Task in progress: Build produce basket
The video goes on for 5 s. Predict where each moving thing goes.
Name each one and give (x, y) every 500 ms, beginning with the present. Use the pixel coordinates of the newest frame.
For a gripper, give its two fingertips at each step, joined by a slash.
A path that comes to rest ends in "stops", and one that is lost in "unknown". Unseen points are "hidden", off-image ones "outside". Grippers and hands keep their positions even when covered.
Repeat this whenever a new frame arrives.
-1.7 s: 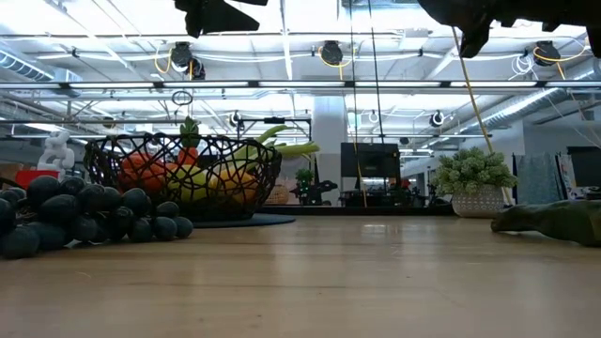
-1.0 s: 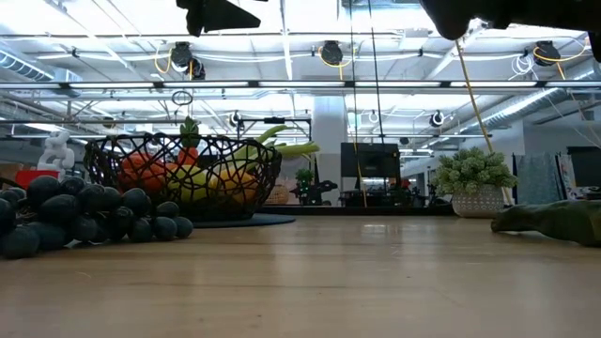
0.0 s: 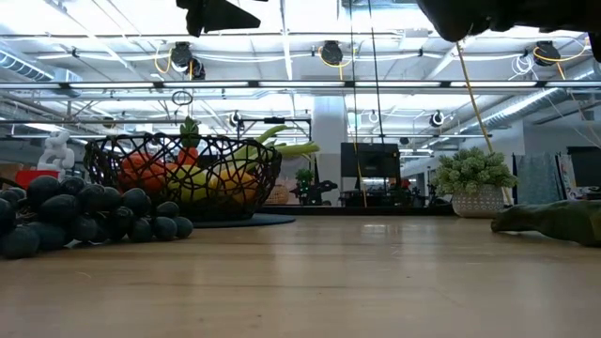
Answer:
dark purple eggplant: hidden hidden hidden hidden hidden hidden hidden (284, 21) (225, 69) (166, 117) (144, 144)
robot's left gripper: (261, 23)/outside (267, 8)/outside outside outside outside outside outside outside (213, 57)/(214, 56) (175, 101)/(175, 103) (166, 118)/(165, 122)
robot's right gripper: outside outside outside outside/(418, 2) outside/(417, 2) outside/(417, 3) outside outside outside outside outside/(418, 8)

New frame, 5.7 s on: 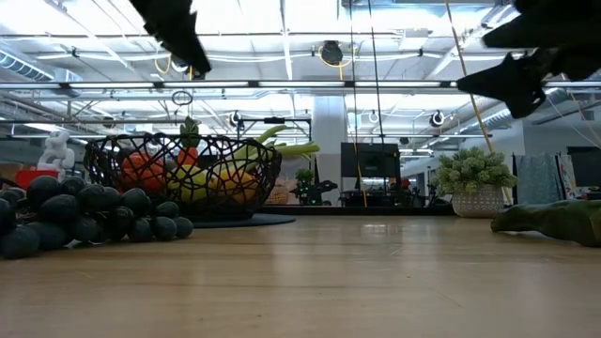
long green pepper: (563, 223) (563, 223) (563, 223) (560, 221) (547, 219) (520, 187) (491, 147) (452, 107) (441, 99) (439, 96) (437, 91)
robot's left gripper: (205, 73)/(209, 74) (220, 51)/(220, 50) (221, 51)/(223, 48) (225, 46)/(228, 43) (226, 45)/(229, 41) (227, 45)/(230, 41) (228, 43)/(231, 39) (231, 38)/(234, 33) (236, 28)/(240, 20) (238, 25)/(241, 17) (266, 3)/outside
robot's right gripper: (479, 44)/(457, 84) (537, 87)/(506, 126) (578, 157)/(546, 182) (577, 190)/(571, 220) (549, 202)/(556, 229) (534, 219)/(538, 233) (495, 165)/(492, 177) (443, 104)/(436, 106) (442, 111)/(432, 100) (431, 111)/(424, 104) (421, 74)/(418, 84)

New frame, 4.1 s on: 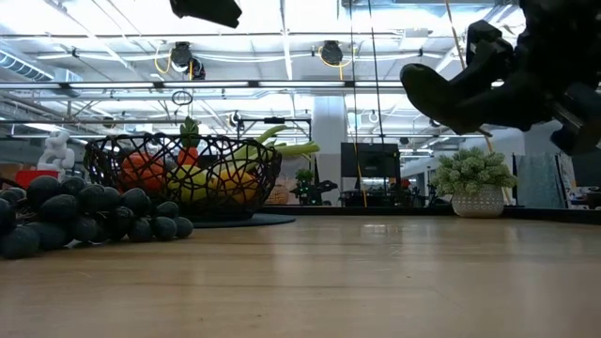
long green pepper: (440, 100) (438, 95) (436, 90) (434, 90) (432, 106) (433, 112) (393, 97) (314, 68) (274, 78) (265, 115) (255, 146)
robot's left gripper: (238, 26)/(241, 17) (240, 23)/(243, 15) (278, 2)/outside (351, 20)/(359, 3) (380, 90)/(386, 87) (389, 93)/(394, 91) (377, 80)/(379, 79) (283, 37)/(283, 36) (242, 75)/(245, 73) (234, 118)/(236, 115) (230, 136)/(238, 130)
robot's right gripper: (441, 112)/(432, 100) (428, 102)/(422, 99) (420, 70)/(418, 81) (425, 91)/(422, 99) (426, 109)/(423, 114) (426, 116)/(424, 120) (423, 99)/(419, 107) (434, 59)/(425, 78) (442, 58)/(430, 77) stops

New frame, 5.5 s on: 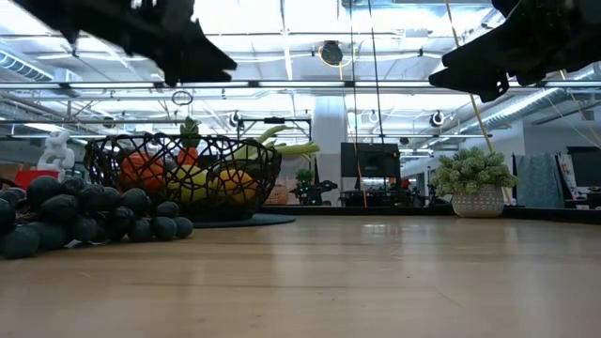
bunch of dark grapes: (77, 217) (77, 217) (77, 217) (77, 217) (77, 217) (80, 180) (83, 143) (180, 53) (169, 12) (152, 5) (164, 2)
robot's left gripper: (232, 80)/(238, 68) (189, 32)/(186, 18) (49, 92)/(21, 69) outside outside outside (66, 63)/(66, 62) outside outside outside outside
robot's right gripper: (441, 61)/(430, 79) (442, 66)/(431, 85) (443, 67)/(432, 86) (444, 71)/(433, 89) (443, 70)/(433, 89) (444, 71)/(433, 89) (444, 71)/(433, 89) (443, 70)/(432, 87) (442, 75)/(439, 79) stops

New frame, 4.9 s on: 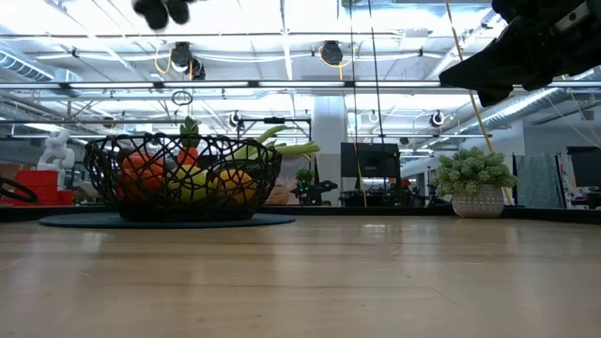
bunch of dark grapes: (161, 2) (174, 2) (198, 30) (230, 77) (208, 124) (204, 146) (198, 157) stops
robot's left gripper: outside outside outside (220, 34)/(220, 34) (209, 85)/(210, 85) (198, 113)/(200, 113) (203, 98)/(213, 99) (178, 37)/(184, 31) (180, 36)/(180, 36) (166, 41)/(166, 41) (157, 58)/(156, 57)
robot's right gripper: (441, 78)/(441, 78) (441, 78)/(441, 78) (441, 78)/(441, 78) (441, 78)/(441, 78) (441, 78)/(441, 78) (441, 78)/(440, 78) (441, 78)/(440, 78) (442, 62)/(442, 63) (455, 63)/(455, 63) (463, 84)/(463, 84) (483, 95)/(482, 96)

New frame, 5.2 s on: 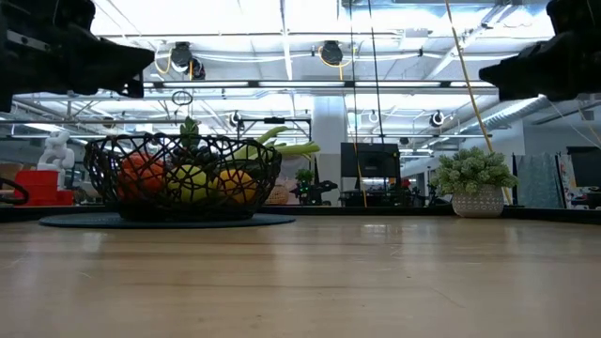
robot's left gripper: (155, 57)/(153, 56) (147, 60)/(146, 60) (145, 49)/(145, 48) (145, 53)/(144, 52) (144, 50)/(144, 50) (134, 53)/(133, 53) (140, 102)/(140, 102) (137, 79)/(137, 79) stops
robot's right gripper: (483, 89)/(483, 89) (495, 67)/(495, 67) (471, 71)/(471, 71) (473, 73)/(473, 73) (480, 82)/(480, 82) (481, 89)/(481, 89) stops

